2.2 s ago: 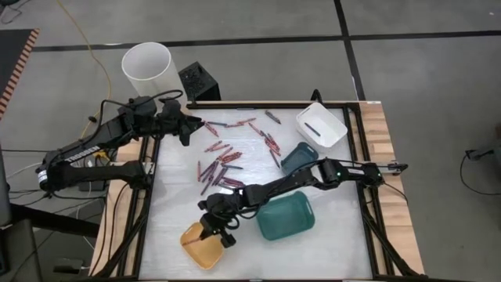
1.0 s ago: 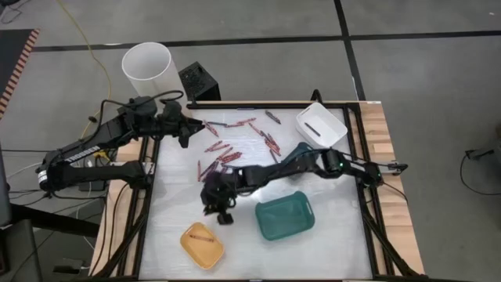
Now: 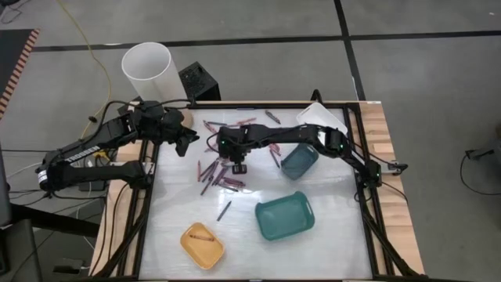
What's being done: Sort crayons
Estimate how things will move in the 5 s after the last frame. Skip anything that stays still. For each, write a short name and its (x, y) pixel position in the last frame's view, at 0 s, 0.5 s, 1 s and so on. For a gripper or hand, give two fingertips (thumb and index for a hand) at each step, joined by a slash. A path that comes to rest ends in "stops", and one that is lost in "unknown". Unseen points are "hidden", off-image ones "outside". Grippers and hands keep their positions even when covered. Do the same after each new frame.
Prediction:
robot's right gripper: (231, 157)/(231, 155) (234, 159)/(233, 156) (233, 158)/(232, 155) (232, 158)/(231, 153) (234, 161)/(233, 156) (236, 159)/(236, 159) (236, 158)/(236, 158) (245, 134)/(245, 134) (254, 128)/(257, 124) stops

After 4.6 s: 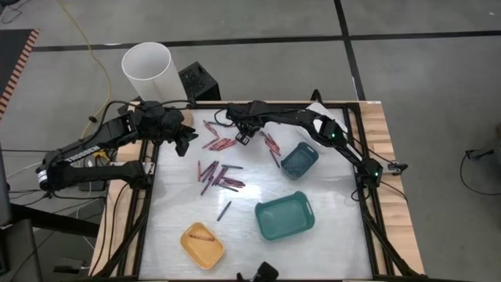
brown crayon: (255, 128) (254, 130) (253, 130) (252, 129) hidden hidden hidden (202, 250) (204, 247) stops
robot's right gripper: (252, 130)/(256, 124) (254, 132)/(258, 127) (260, 131)/(261, 130) (249, 131)/(249, 131) (231, 160)/(231, 160) (201, 197)/(201, 197) (199, 240)/(199, 240) (199, 249)/(199, 248) (200, 246)/(199, 243) (204, 224)/(203, 221) (230, 184)/(230, 181)

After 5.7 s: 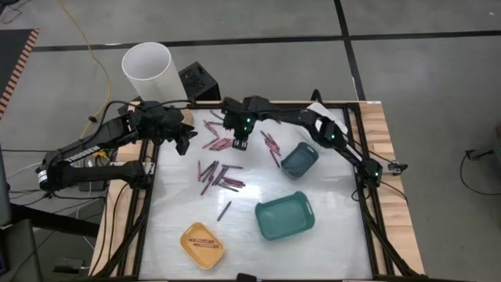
hand on the right: outside outside (285, 265)/(282, 249) (274, 265)/(267, 246) (269, 269)/(263, 250) (264, 273)/(261, 255) (258, 277)/(255, 260) (252, 280)/(249, 264) (252, 280)/(248, 266) (252, 280)/(249, 273) outside
robot's left gripper: (194, 128)/(197, 132) (194, 128)/(197, 132) (195, 128)/(197, 132) (195, 128)/(197, 132) (195, 128)/(197, 132) (195, 128)/(197, 132) (195, 128)/(197, 132) (195, 128)/(197, 133) (195, 128)/(197, 133) (198, 120)/(201, 125) (230, 120)/(230, 121)
robot's right gripper: (239, 138)/(239, 136) (254, 119)/(254, 116) (259, 102)/(258, 99) (250, 110)/(249, 102) (248, 117)/(246, 107) (247, 121)/(246, 111) (240, 126)/(239, 117) (236, 130)/(235, 121) (235, 131)/(235, 123) (234, 119)/(233, 111) (262, 98)/(263, 88)

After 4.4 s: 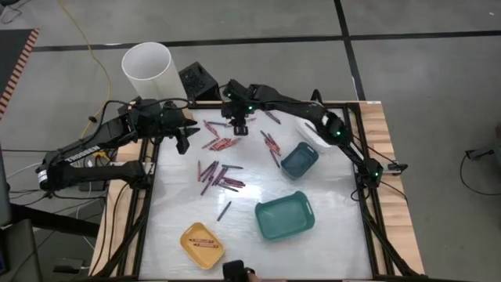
pink crayon: (247, 121) (247, 121) (247, 121) (247, 121) (247, 121) (247, 121) (247, 121) (254, 110) (232, 128) (224, 139) (225, 147)
robot's left gripper: (197, 123)/(200, 127) (226, 121)/(226, 123) (241, 120)/(243, 126) (245, 120)/(249, 129) (245, 114)/(249, 123) (245, 120)/(248, 127) (245, 125)/(245, 125) (251, 113)/(251, 113) (232, 124)/(232, 124) (217, 146)/(217, 146) (225, 153)/(225, 153)
robot's right gripper: (231, 122)/(231, 114) (255, 102)/(256, 92) (282, 99)/(284, 88) (290, 107)/(291, 96) (291, 103)/(292, 93) (290, 103)/(292, 93) (290, 103)/(292, 93) (297, 117)/(297, 106) (312, 132)/(312, 122) (259, 158)/(259, 148) (232, 164)/(232, 151)

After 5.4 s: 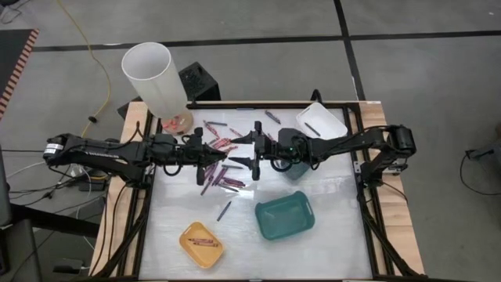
pink crayon: (226, 154) (228, 152) (231, 150) (235, 148) (247, 142) (260, 137) (273, 133) hidden hidden hidden (294, 167)
robot's left gripper: (227, 154)/(227, 154) (227, 150)/(227, 150) (232, 151)/(232, 151) (232, 149)/(232, 149) (232, 149)/(232, 149) (230, 154)/(230, 154) (222, 140)/(222, 140) (221, 142)/(225, 150) (220, 138)/(226, 148) (233, 115)/(237, 126) (253, 117)/(254, 125)
robot's right gripper: (229, 156)/(230, 141) (228, 153)/(229, 137) (228, 152)/(229, 136) (228, 152)/(229, 140) (229, 147)/(229, 147) (240, 133)/(240, 132) (282, 135)/(282, 135) (294, 148)/(294, 148) (292, 153)/(294, 149) (279, 147)/(282, 143) (290, 134)/(293, 130)

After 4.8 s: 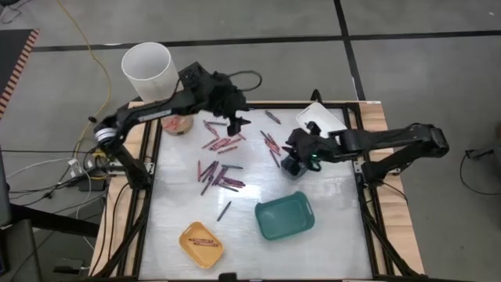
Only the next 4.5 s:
robot's left gripper: (249, 110)/(251, 121) (240, 116)/(240, 125) (213, 105)/(213, 117) (202, 108)/(202, 121) stops
robot's right gripper: (283, 146)/(286, 142) (281, 119)/(285, 115) (268, 111)/(274, 104) (269, 114)/(275, 107) (274, 117)/(279, 111) (275, 116)/(280, 110) (276, 119)/(280, 113) (276, 119)/(279, 116) (278, 125)/(280, 122) (276, 122)/(276, 122)

